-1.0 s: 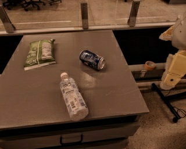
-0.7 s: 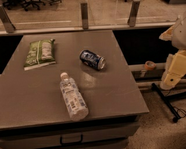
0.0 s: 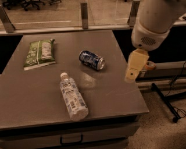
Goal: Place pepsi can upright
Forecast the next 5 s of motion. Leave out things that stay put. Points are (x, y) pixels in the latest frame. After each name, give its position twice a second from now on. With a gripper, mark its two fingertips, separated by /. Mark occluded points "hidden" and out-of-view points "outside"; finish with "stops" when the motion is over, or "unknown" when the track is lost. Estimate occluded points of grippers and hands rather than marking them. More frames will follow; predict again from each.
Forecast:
blue Pepsi can: (92, 60) (91, 61) (92, 60) (92, 61) (92, 61) (90, 58) (87, 52) (86, 50) (87, 54) (93, 55) (99, 59)
robot gripper: (129, 81)/(134, 40) (104, 78)/(111, 42) (87, 73)/(95, 42) (81, 69)/(89, 44) (81, 65)/(87, 50) (79, 63)/(85, 51) (76, 55)/(82, 44) (76, 53)/(80, 41) (78, 56)/(81, 42) (85, 57)/(88, 42) (92, 61)/(94, 45)

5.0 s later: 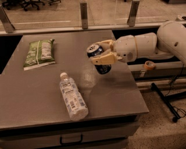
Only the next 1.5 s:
blue Pepsi can: (99, 59) (103, 63) (107, 68) (109, 70)
robot gripper: (92, 61)/(94, 45) (97, 65)/(100, 49) (102, 73)/(100, 52) (105, 80)/(101, 53)

